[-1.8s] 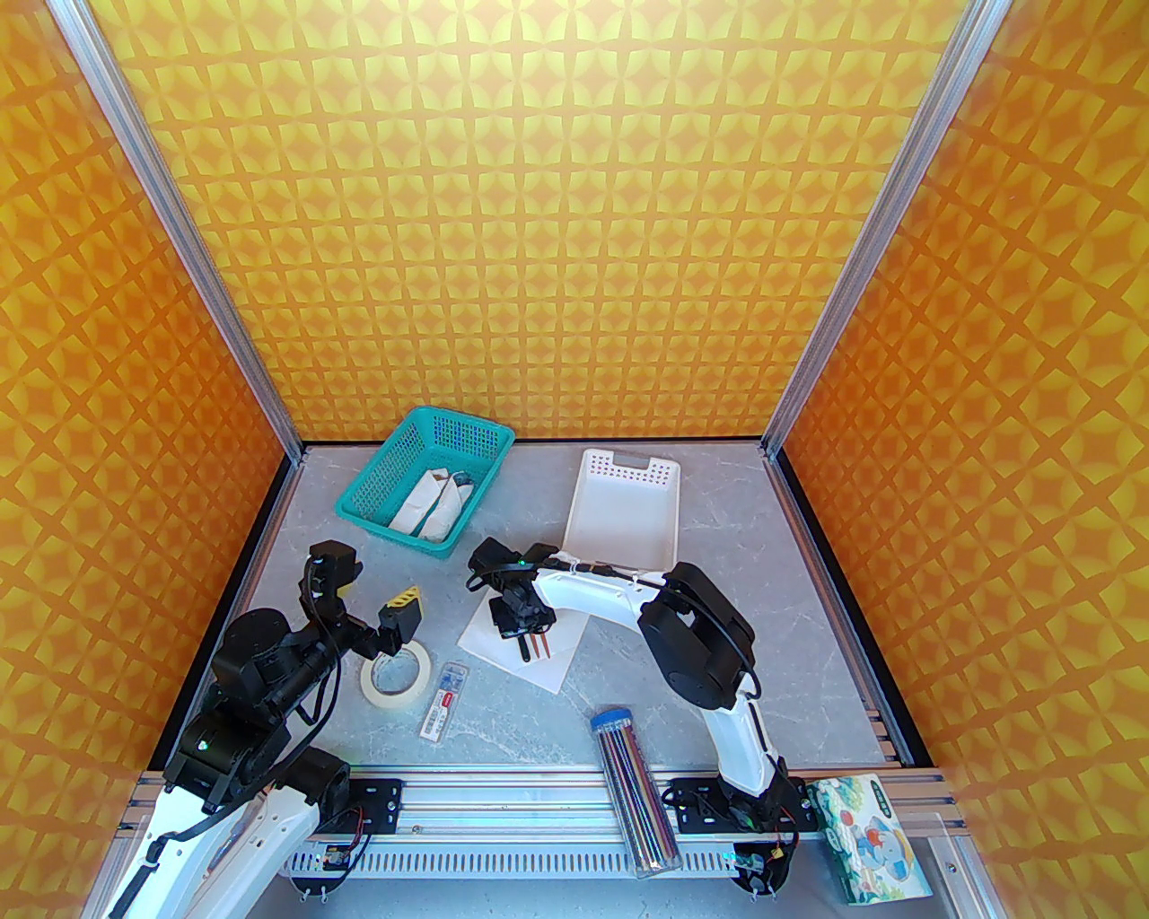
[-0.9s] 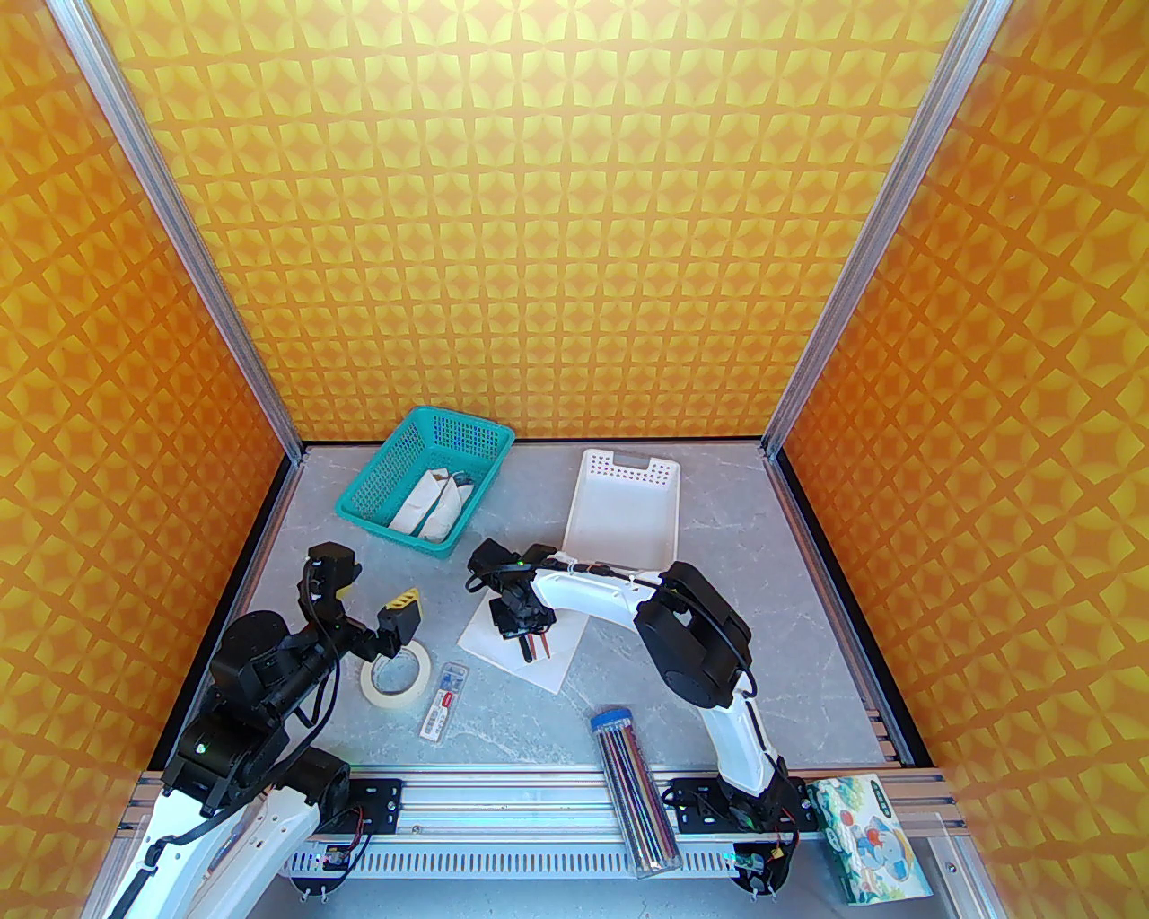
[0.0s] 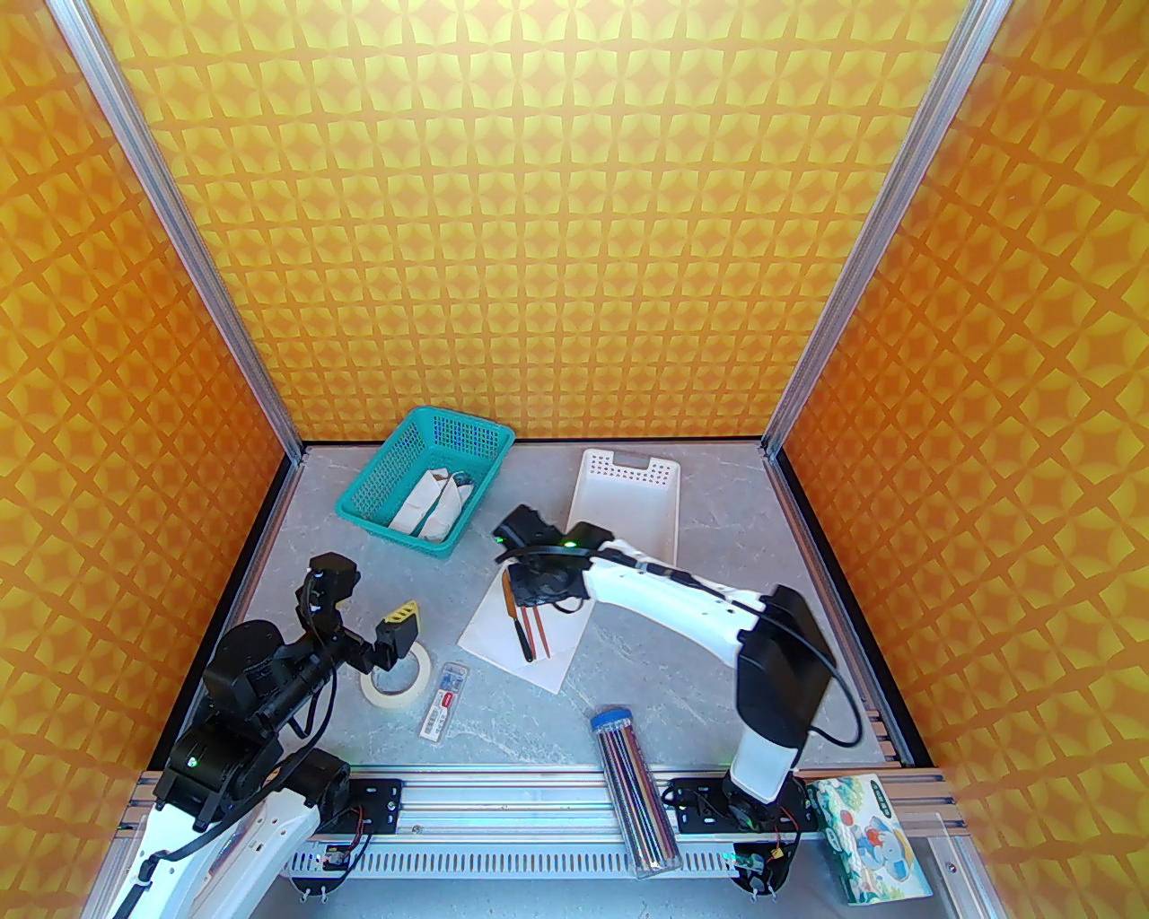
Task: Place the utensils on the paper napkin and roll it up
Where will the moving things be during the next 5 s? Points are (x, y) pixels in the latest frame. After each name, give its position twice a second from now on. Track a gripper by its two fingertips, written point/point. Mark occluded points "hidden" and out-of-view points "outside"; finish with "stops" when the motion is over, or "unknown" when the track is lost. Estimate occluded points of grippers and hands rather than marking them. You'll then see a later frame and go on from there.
left gripper: (347, 598)/(415, 605) (388, 604)/(448, 640) (430, 611)/(482, 675) (477, 626)/(515, 704) (512, 644)/(536, 719) (526, 657)/(542, 718) (534, 658)/(548, 704) (538, 655)/(548, 681) (539, 651)/(545, 662) (536, 645)/(541, 652) (535, 640)/(540, 647)
right gripper: (515, 598)/(524, 603) (553, 591)/(559, 598) (590, 584)/(595, 593) (609, 582)/(612, 591) (613, 583)/(616, 592) (614, 583)/(618, 592) (613, 585)/(617, 593) (610, 590)/(614, 599) (593, 615)/(597, 627) (571, 642)/(574, 654) (558, 646)/(562, 659)

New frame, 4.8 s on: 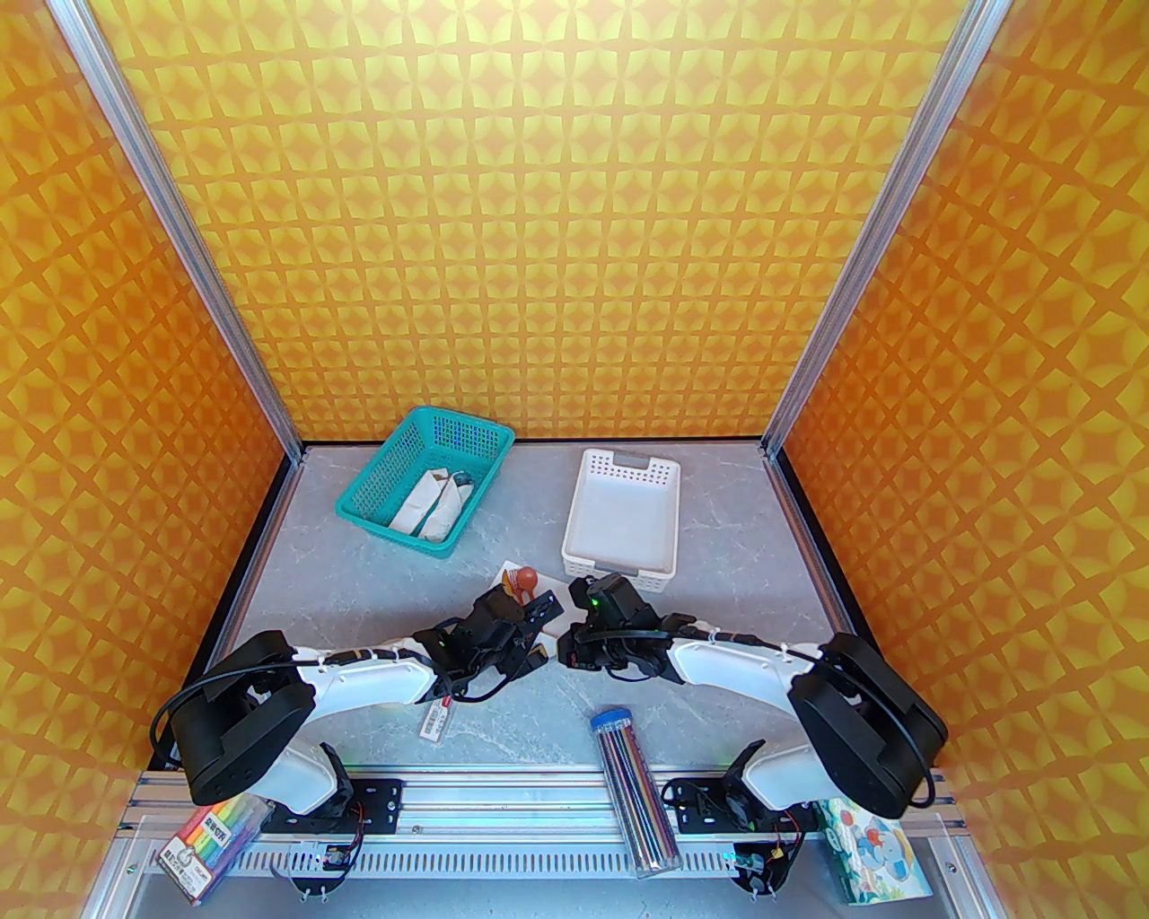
left gripper: (535, 641)/(540, 648) (535, 639)/(540, 646) (535, 639)/(540, 646) (530, 633)/(538, 642) (506, 605)/(529, 624) (508, 612)/(527, 628) (514, 625)/(527, 636) (519, 636)/(526, 643) stops

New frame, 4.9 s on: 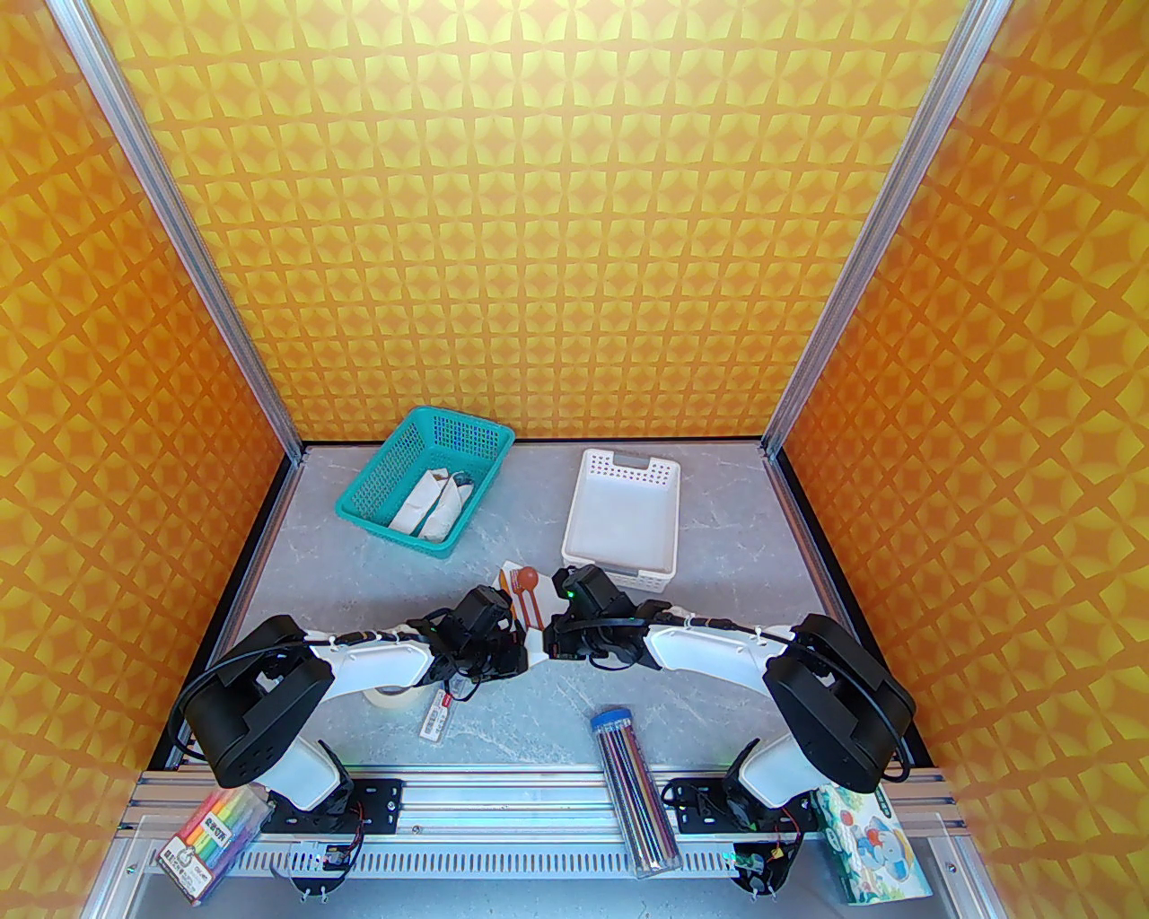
right gripper: (546, 639)/(549, 652) (540, 648)/(544, 661) (540, 648)/(544, 661) (543, 647)/(546, 659) (545, 646)/(549, 658) (548, 644)/(551, 657) (551, 644)/(555, 657) (556, 643)/(559, 656) stops

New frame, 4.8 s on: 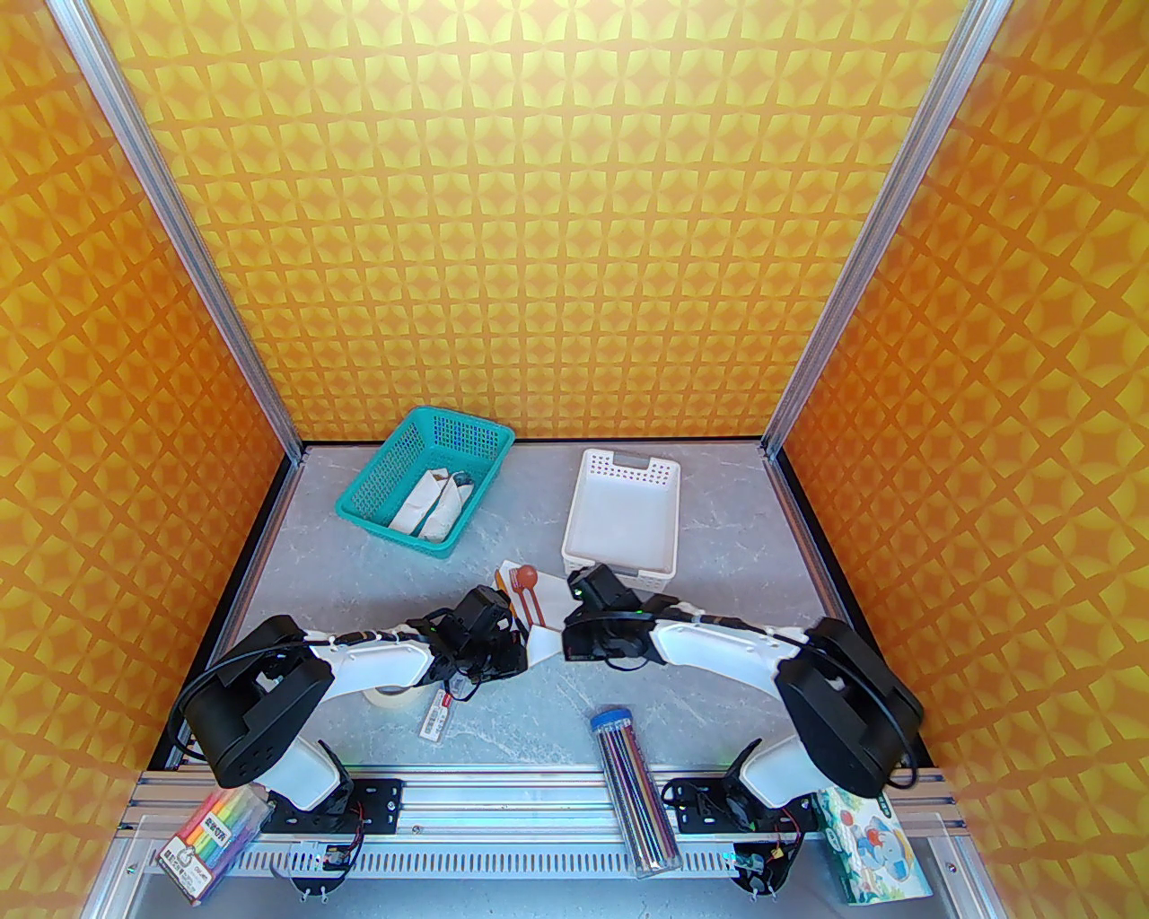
white plastic basket: (623, 517) (623, 517) (623, 517) (623, 517) (623, 517) (626, 512) (629, 506) (631, 502) (633, 498) stops
right gripper: (564, 641)/(567, 653) (561, 641)/(564, 653) (561, 640)/(564, 652) (572, 633)/(576, 645) (583, 626)/(587, 639) (587, 599)/(591, 612) (591, 573)/(595, 585) (588, 569)/(592, 582) (580, 582)/(585, 594) (573, 594)/(578, 607) (570, 588)/(575, 601)

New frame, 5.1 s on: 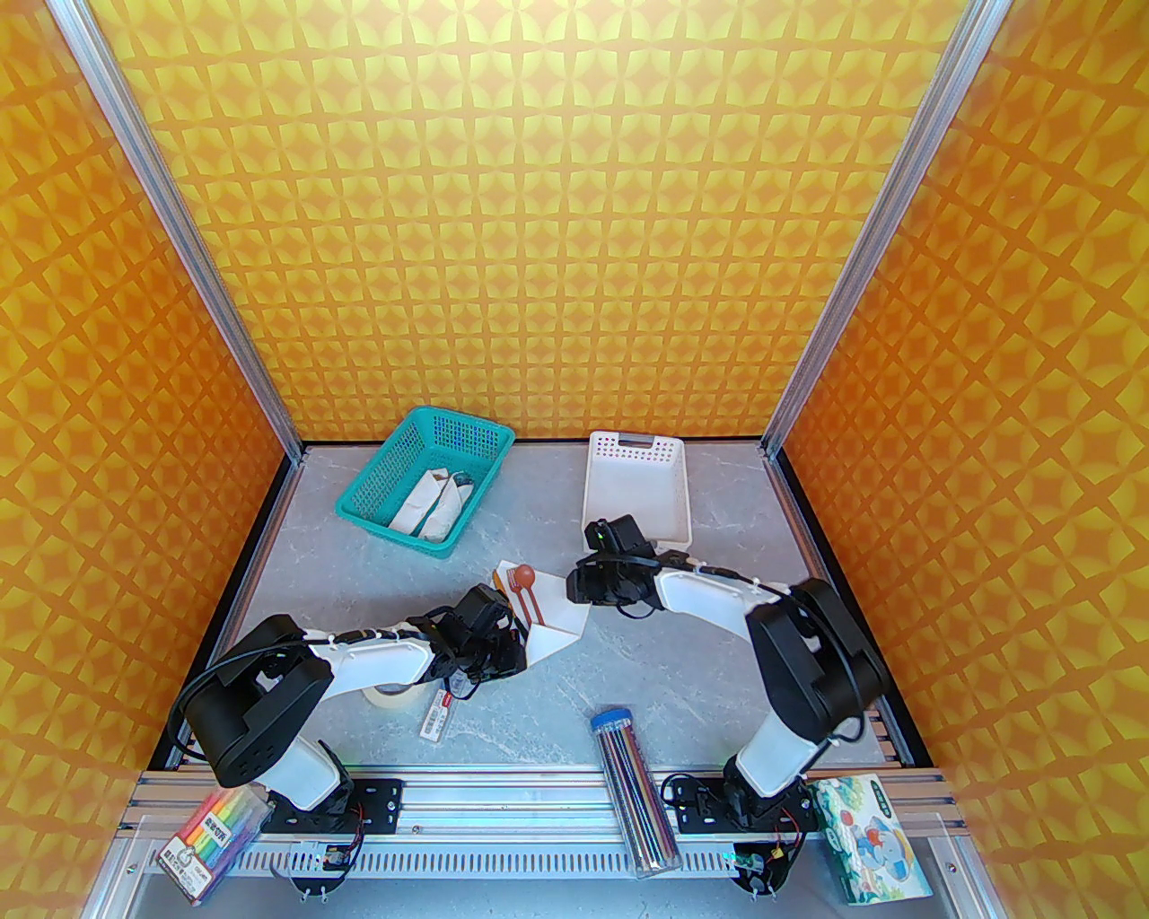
left gripper: (517, 637)/(522, 643) (514, 632)/(519, 638) (511, 628)/(516, 634) (508, 623)/(513, 630) (520, 620)/(525, 627) (528, 617)/(533, 625) (521, 617)/(526, 624) (518, 613)/(524, 620) (505, 604)/(511, 611) (497, 616)/(502, 624) (511, 629)/(517, 636)
right gripper: (569, 587)/(574, 599) (562, 602)/(567, 614) (555, 617)/(559, 628) (548, 632)/(551, 643) (548, 632)/(551, 643) (547, 631)/(550, 641) (542, 624)/(545, 635) (543, 613)/(546, 624) (562, 619)/(566, 630) (574, 653)/(578, 663) (554, 640)/(557, 651)

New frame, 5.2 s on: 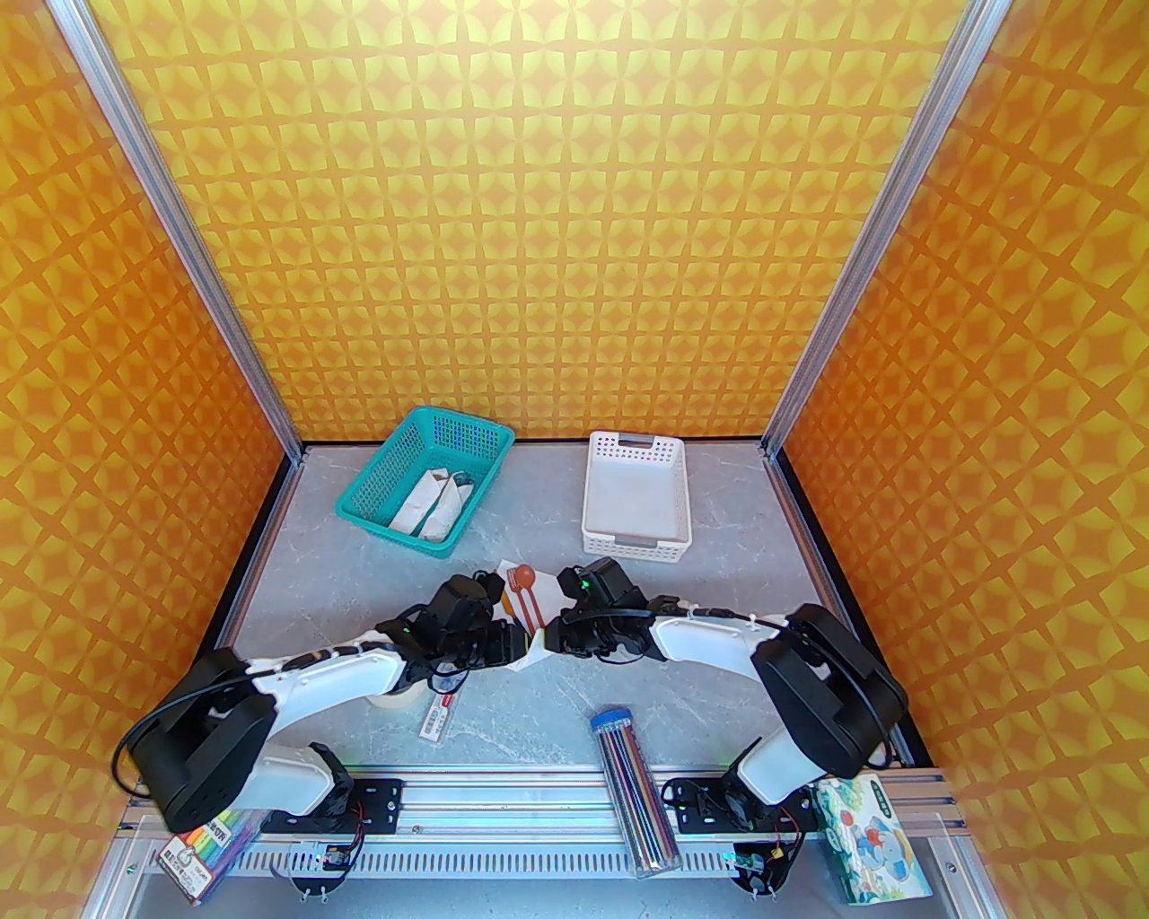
right gripper: (546, 635)/(549, 646) (546, 631)/(549, 642) (546, 628)/(549, 639) (560, 607)/(564, 617) (572, 596)/(578, 610) (564, 592)/(571, 605) (555, 598)/(562, 610) (547, 603)/(553, 614) (546, 599)/(551, 609) (548, 585)/(553, 594) (557, 591)/(562, 601)

